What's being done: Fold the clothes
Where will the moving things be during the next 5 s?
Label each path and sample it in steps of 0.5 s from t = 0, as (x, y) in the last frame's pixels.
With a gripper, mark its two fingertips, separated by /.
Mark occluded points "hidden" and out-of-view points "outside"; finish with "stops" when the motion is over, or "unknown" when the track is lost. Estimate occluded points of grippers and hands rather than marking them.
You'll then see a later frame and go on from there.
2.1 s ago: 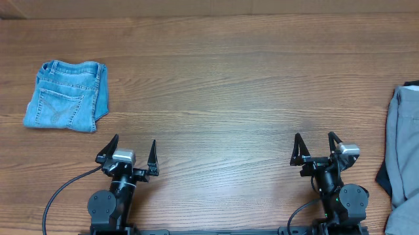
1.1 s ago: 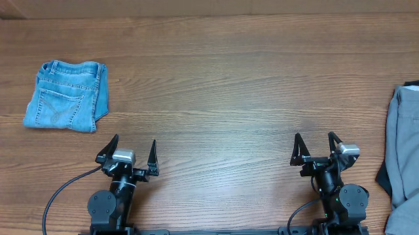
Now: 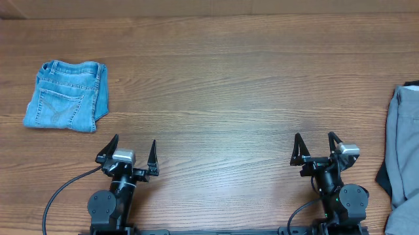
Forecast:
gray shorts: (412, 160) (412, 160) (412, 160) (412, 160) (412, 160) (412, 160) (412, 160) (412, 160) (412, 160) (403, 155) (358, 129)
robot's left gripper: (119, 136)/(154, 140) (119, 136)/(154, 140) (119, 136)/(153, 140) (135, 139)/(164, 144) (108, 132)/(144, 128) (108, 117)/(144, 107) (111, 123)/(146, 114) (111, 122)/(146, 113) (110, 122)/(146, 112) (112, 122)/(147, 112) (112, 126)/(147, 117)
robot's right gripper: (297, 135)/(329, 133) (297, 135)/(329, 133) (296, 135)/(329, 133) (280, 144)/(305, 132) (280, 131)/(305, 132) (289, 91)/(317, 103) (385, 73)/(405, 95) (390, 95)/(413, 116) (389, 113)/(406, 126) (400, 112)/(400, 113) (348, 62)/(348, 62)

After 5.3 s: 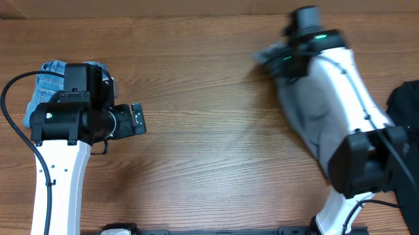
gray shorts: (331, 114) (294, 111) (283, 111) (262, 111) (228, 110) (217, 110) (216, 111) stops
robot's left gripper: (105, 131)/(141, 122) (103, 125)/(140, 115) (160, 92)/(169, 91) (213, 105)/(213, 105) (157, 110)/(157, 110) (145, 112)/(145, 112) (141, 115)/(142, 115) stops
robot's right gripper: (269, 73)/(270, 73) (212, 113)/(234, 106) (281, 98)/(282, 98) (295, 102)/(295, 102) (289, 101)/(300, 104) (277, 130)/(288, 134) (301, 113)/(301, 113) (279, 122)/(289, 128) (278, 126)/(287, 132) (283, 116)/(291, 120) (303, 102)/(303, 102)

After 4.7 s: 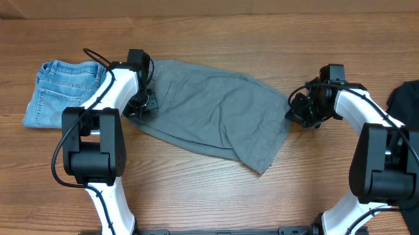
gray shorts: (214, 111) (214, 111) (213, 110) (213, 110) (213, 110) (215, 108) (222, 106) (228, 104) stops
robot's left gripper: (142, 115)/(142, 115) (142, 116)/(142, 116) (139, 121)/(140, 120) (123, 111)/(136, 108) (123, 112)/(136, 109) (122, 114)/(137, 111) (125, 133)/(141, 129) (138, 134)/(153, 126) (146, 133)/(154, 127) (153, 125)/(153, 125) (143, 125)/(143, 125)
robot's right gripper: (287, 116)/(287, 117) (315, 88)/(321, 95) (296, 118)/(307, 127) (269, 145)/(281, 154) (273, 152)/(273, 152) (288, 123)/(288, 123) (304, 103)/(304, 103) (306, 102)/(306, 102) (306, 102)/(306, 102) (306, 102)/(306, 102) (308, 111)/(308, 111)

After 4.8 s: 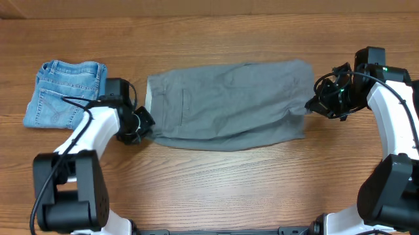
gray shorts: (229, 105) (225, 110) (221, 114) (216, 111) (213, 106) (213, 106) (213, 106) (214, 106) (216, 105) (212, 106) (192, 113)
robot's left gripper: (149, 132)/(150, 132) (130, 137)/(130, 137) (107, 126)/(107, 126) (108, 79)/(121, 70) (109, 98)/(127, 88) (125, 130)/(143, 123) (144, 125)/(158, 120) (156, 118)/(162, 116) (164, 116)/(164, 116) (153, 107)/(153, 107) (124, 120)/(124, 120)
robot's right gripper: (306, 106)/(307, 107) (318, 119)/(318, 119) (328, 98)/(329, 99) (297, 41)/(316, 57) (307, 95)/(322, 108) (295, 134)/(308, 144) (292, 135)/(306, 146) stops

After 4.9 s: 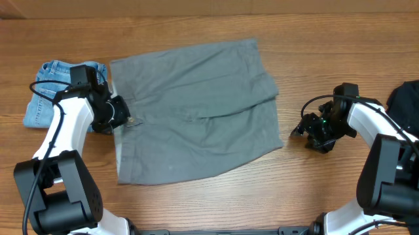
gray shorts: (192, 113) (191, 113) (191, 113) (185, 117) (178, 121) (177, 121) (177, 121) (177, 121) (178, 121) (186, 115) (195, 114)
robot's left gripper: (126, 120)/(126, 120) (125, 120)/(125, 120) (126, 119)/(127, 119) (98, 127)/(98, 127) (92, 135)/(97, 133) (98, 105)/(106, 101) (106, 104)/(114, 99) (124, 101)/(134, 97) stops
robot's right gripper: (291, 135)/(306, 146) (275, 127)/(289, 136) (272, 133)/(275, 134) (271, 132)/(280, 137) (267, 120)/(278, 125) (258, 114)/(268, 118) (251, 110)/(258, 112) (268, 138)/(279, 147) (247, 163)/(254, 167) (274, 113)/(274, 113) (281, 102)/(297, 108)

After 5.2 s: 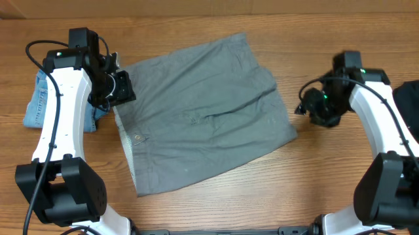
gray shorts: (198, 116) (196, 116) (192, 110) (192, 106) (193, 106) (193, 106) (193, 106) (194, 108) (215, 111) stops
robot's left gripper: (125, 102)/(135, 98) (128, 107)/(138, 103) (128, 105)/(138, 102) (127, 106)/(138, 102) (127, 108)/(139, 104) (127, 107)/(139, 103) (127, 108)/(139, 104) (126, 111)/(140, 107) (132, 130)/(143, 126) (162, 160)/(169, 158) (160, 172)/(170, 169)
robot's right gripper: (295, 114)/(310, 123) (276, 129)/(276, 129) (263, 66)/(263, 66) (269, 80)/(278, 85) (279, 90)/(292, 93) (272, 101)/(281, 101) (269, 103)/(282, 103) (281, 115)/(281, 115) (313, 113)/(313, 113) stops

